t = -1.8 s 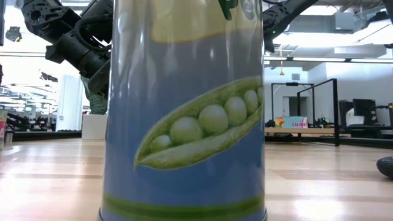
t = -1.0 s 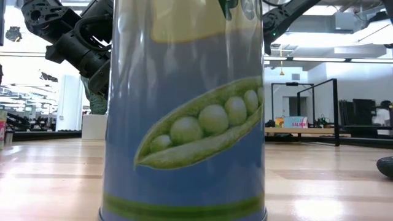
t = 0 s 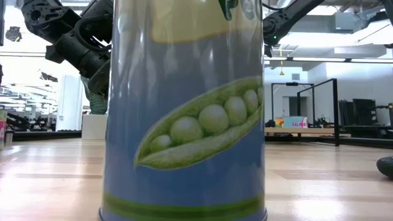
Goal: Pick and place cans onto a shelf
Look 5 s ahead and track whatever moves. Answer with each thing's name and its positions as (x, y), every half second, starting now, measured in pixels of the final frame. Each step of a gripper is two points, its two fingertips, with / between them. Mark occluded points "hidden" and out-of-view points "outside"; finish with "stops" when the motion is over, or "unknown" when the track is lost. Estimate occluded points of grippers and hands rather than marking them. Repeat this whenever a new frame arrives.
robot's right gripper: (206, 99)/(207, 99) (207, 99)/(207, 99) (208, 102)/(209, 103) (212, 85)/(213, 86) (215, 76)/(215, 76) (226, 81)/(227, 81) (225, 81)/(226, 81) (225, 81)/(226, 81) (215, 77)/(216, 77) (204, 81)/(204, 81) (199, 98)/(199, 98)

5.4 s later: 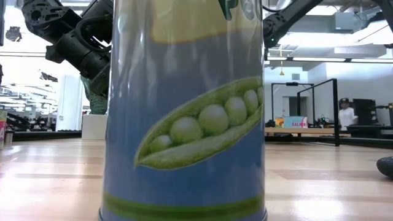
robot's right gripper: (199, 98)/(199, 98) (201, 98)/(201, 98) (202, 97)/(203, 97) (210, 90)/(211, 91) (221, 82)/(220, 83) (215, 73)/(210, 79) (208, 90)/(204, 94) (208, 97)/(206, 100) (210, 101)/(209, 101) (208, 70)/(208, 70) (213, 77)/(213, 77)

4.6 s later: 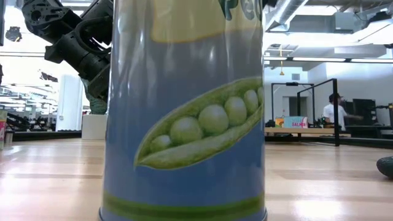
robot's right gripper: (209, 71)/(209, 71) (212, 77)/(212, 77) (204, 88)/(204, 88) (204, 88)/(205, 88) (205, 88)/(206, 88) (228, 100)/(228, 100) (215, 95)/(216, 95) (210, 92)/(210, 92) (207, 90)/(207, 90) (196, 85)/(196, 85) (197, 93)/(197, 93)

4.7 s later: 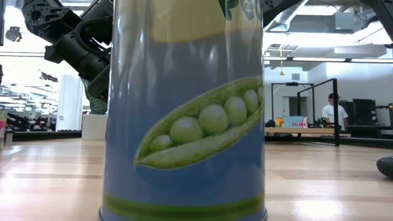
robot's right gripper: (197, 93)/(197, 93) (201, 96)/(201, 96) (204, 95)/(204, 95) (207, 90)/(207, 90) (220, 85)/(221, 84) (224, 97)/(225, 97) (220, 99)/(220, 99) (218, 99)/(219, 99) (215, 97)/(216, 97) (223, 102)/(223, 101) (247, 105)/(247, 105)

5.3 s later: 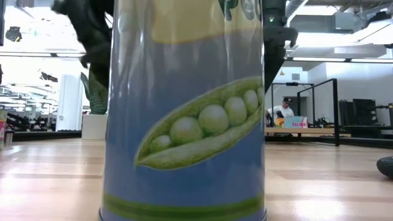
robot's left gripper: (133, 103)/(131, 104) (12, 83)/(3, 83) outside outside (71, 115)/(71, 115) outside outside outside outside outside (39, 102)/(39, 102)
robot's right gripper: (254, 101)/(254, 102) (254, 99)/(253, 99) (253, 99)/(253, 99) (254, 99)/(253, 99) (257, 100)/(257, 100) (257, 100)/(257, 100) (257, 100)/(256, 100) (256, 100)/(255, 100) (256, 100)/(256, 100) (270, 101)/(269, 101) (274, 101)/(273, 100)

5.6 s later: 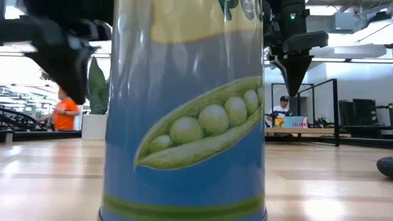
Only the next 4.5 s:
blue peas can: (186, 106) (186, 106) (186, 106) (186, 106) (186, 106) (186, 106) (206, 108) (256, 115) (286, 120) (286, 120)
robot's left gripper: (83, 100)/(83, 100) (102, 130)/(102, 130) (153, 137)/(153, 137) (84, 134)/(84, 134) (60, 65)/(60, 65) outside outside (236, 70)/(236, 70) (233, 101)/(233, 101) (208, 106)/(208, 106)
robot's right gripper: (289, 99)/(288, 99) (294, 98)/(293, 98) (284, 100)/(283, 100) (272, 102)/(272, 101) (299, 96)/(299, 95) (304, 79)/(304, 78) (303, 74)/(303, 74) stops

